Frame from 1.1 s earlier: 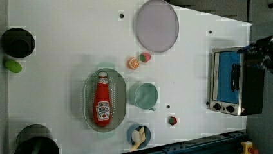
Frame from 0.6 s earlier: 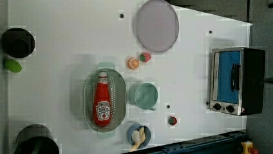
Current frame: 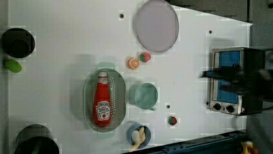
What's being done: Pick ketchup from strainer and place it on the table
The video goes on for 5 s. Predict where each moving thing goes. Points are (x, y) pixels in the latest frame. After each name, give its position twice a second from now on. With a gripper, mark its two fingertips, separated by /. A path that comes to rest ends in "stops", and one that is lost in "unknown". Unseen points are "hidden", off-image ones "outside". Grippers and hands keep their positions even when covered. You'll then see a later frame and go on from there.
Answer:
red ketchup bottle: (102, 101) (102, 101) (102, 101) (102, 101) (102, 102) (104, 107) (105, 112) (113, 112) (149, 92) (190, 68) (211, 66)
black robot gripper: (200, 76)/(221, 88) (134, 98)/(139, 99) (110, 109)/(112, 113) (98, 105)/(103, 106) (96, 101)/(108, 101) (96, 105)/(109, 106) (96, 110)/(111, 111) (103, 109)/(118, 110) (138, 88)/(154, 90) (181, 64)/(199, 68) (204, 62)/(220, 66)

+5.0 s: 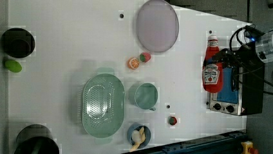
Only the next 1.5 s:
red ketchup bottle: (212, 66) (199, 72) (181, 79) (172, 80)
black robot gripper: (205, 62)/(221, 65) (193, 69)/(207, 72) (181, 77)/(194, 82) (190, 70)/(205, 75)

